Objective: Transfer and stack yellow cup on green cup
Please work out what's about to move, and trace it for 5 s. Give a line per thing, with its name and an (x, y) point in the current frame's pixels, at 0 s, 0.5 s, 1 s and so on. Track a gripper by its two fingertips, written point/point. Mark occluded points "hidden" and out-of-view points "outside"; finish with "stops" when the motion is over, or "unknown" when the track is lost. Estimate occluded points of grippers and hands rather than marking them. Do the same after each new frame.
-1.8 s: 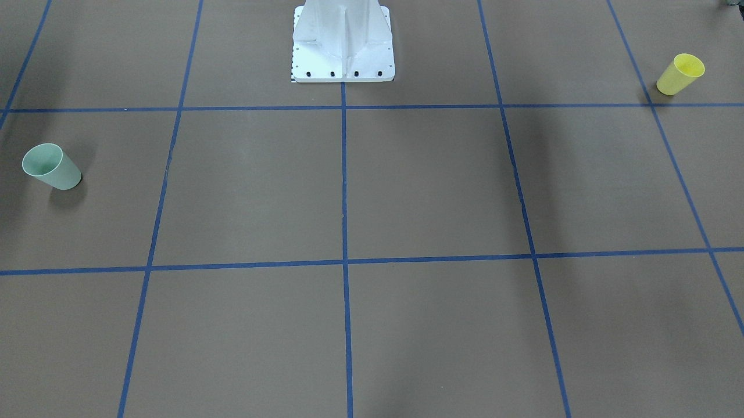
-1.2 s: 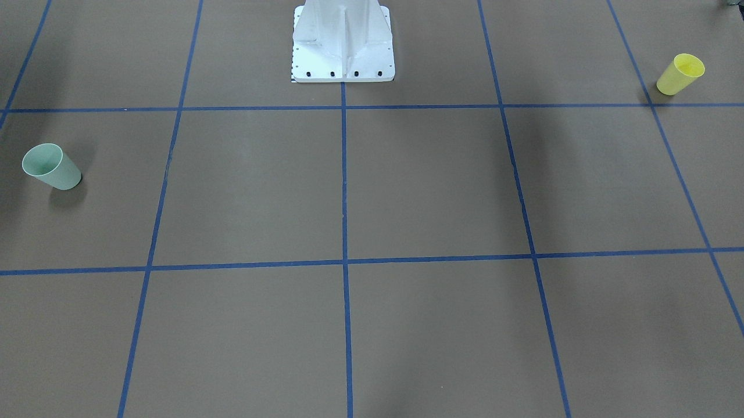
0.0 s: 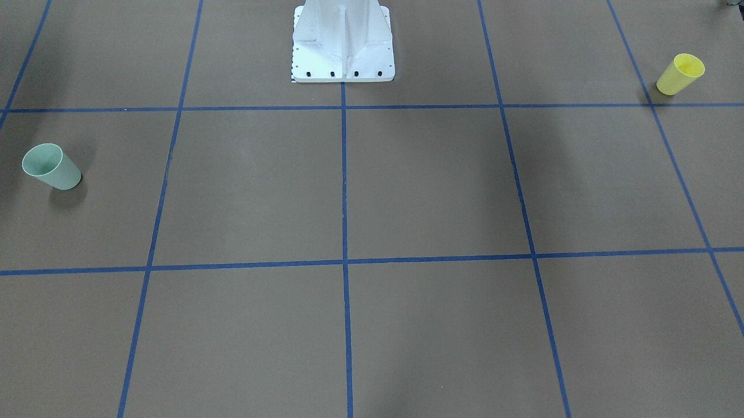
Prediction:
robot's left gripper: outside outside outside outside outside outside outside (731, 47)/outside (707, 60)/(739, 80) (694, 72)/(727, 91) (683, 81)/(714, 98)

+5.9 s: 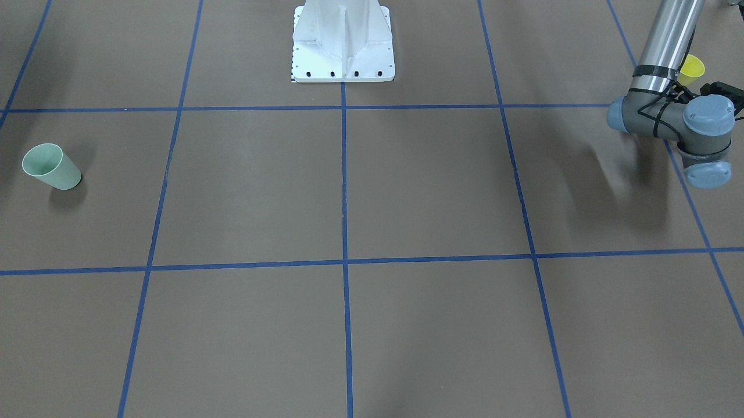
yellow cup: (680, 74) (680, 73) (679, 72) (679, 71) (679, 69) (686, 66) (706, 61) (726, 56) hidden hidden hidden
robot's left gripper: (672, 75)/(703, 86) (667, 68)/(697, 78) (661, 64)/(691, 73) (656, 62)/(685, 70) (658, 58)/(687, 65) (661, 57)/(683, 63) (666, 55)/(688, 62) (704, 46)/(726, 56) outside outside outside

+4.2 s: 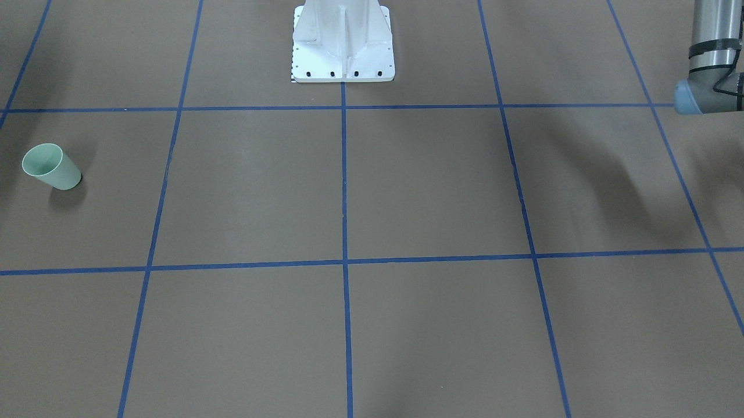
yellow cup: hidden hidden hidden hidden hidden hidden hidden hidden (695, 157) (577, 137) (485, 117)
robot's left gripper: outside outside outside outside outside outside outside outside (708, 189)/(665, 163) (575, 174)/(547, 144) (462, 143)/(448, 111)
robot's right gripper: outside outside outside outside outside outside outside outside outside outside (111, 163)/(70, 189)

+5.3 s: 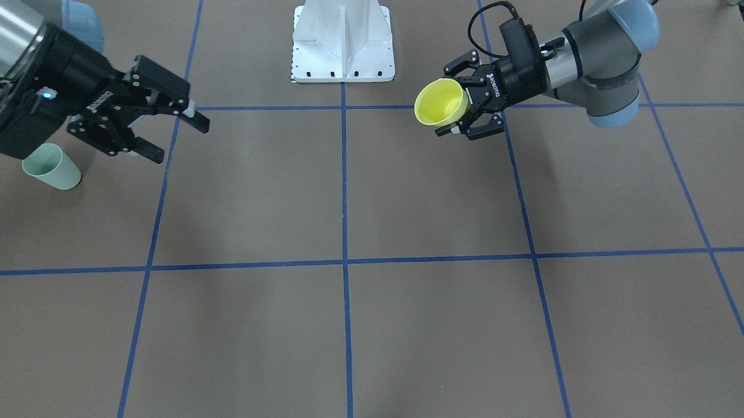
yellow cup: (445, 102) (425, 79) (422, 64) (418, 55) (413, 53) stops
robot's left gripper: (435, 132)/(424, 100) (411, 108)/(404, 76) (403, 87)/(399, 55) (397, 76)/(394, 46) (392, 74)/(390, 43) stops
robot's right gripper: (206, 131)/(164, 159) (320, 72)/(272, 102) (366, 37)/(316, 69) (393, 35)/(343, 62) (407, 48)/(357, 71) (414, 43)/(365, 65) (411, 32)/(363, 53) (406, 40)/(363, 56) (404, 49)/(366, 62) (400, 53)/(375, 62) (392, 59)/(384, 62)

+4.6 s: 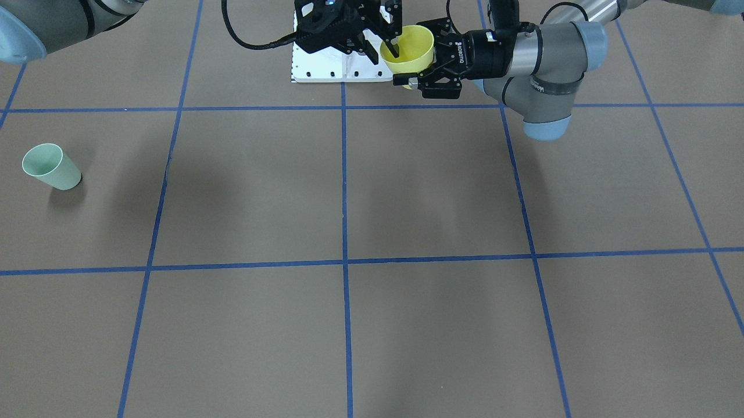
yellow cup: (409, 53) (409, 53) (409, 53) (408, 51) (407, 51) (400, 55) (390, 60) (365, 75) (327, 93) (285, 109) (244, 125)
robot's left gripper: (391, 77)/(388, 47) (391, 78)/(388, 47) (390, 77)/(387, 46) (390, 76)/(387, 43) (393, 80)/(390, 38) (394, 80)/(391, 39) (395, 82)/(392, 40) (396, 83)/(392, 41) (422, 112)/(409, 68) (521, 198)/(484, 157) (626, 255)/(574, 222)
robot's right gripper: (398, 55)/(378, 62) (392, 60)/(384, 63) (390, 60)/(388, 61) (390, 61)/(387, 61) (388, 61)/(386, 62) (387, 62)/(384, 62) (373, 71)/(371, 71) (347, 82)/(345, 82) (309, 106)/(307, 106) (267, 124)/(265, 124) (217, 134)/(215, 134)

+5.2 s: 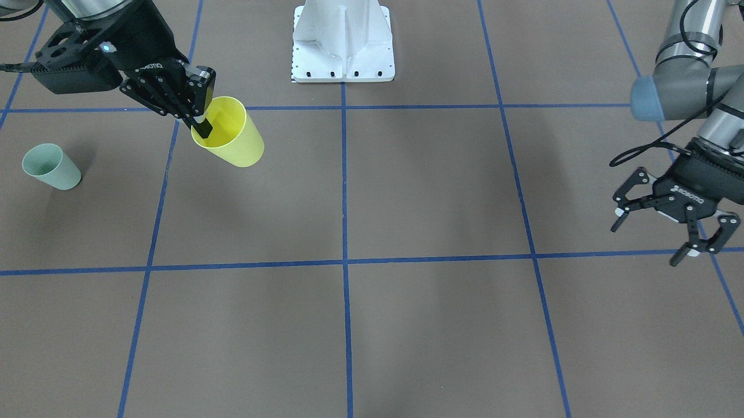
yellow cup: (228, 131) (193, 132) (131, 132) (66, 131) (31, 146) (25, 147) stops
robot's left gripper: (671, 264)/(616, 232) outside/(734, 228) outside outside outside outside outside stops
robot's right gripper: (207, 136)/(205, 136) (171, 139)/(169, 139) (112, 146)/(110, 147) (38, 142)/(36, 142) (8, 154)/(6, 155) outside outside outside outside (1, 153)/outside (5, 152)/outside

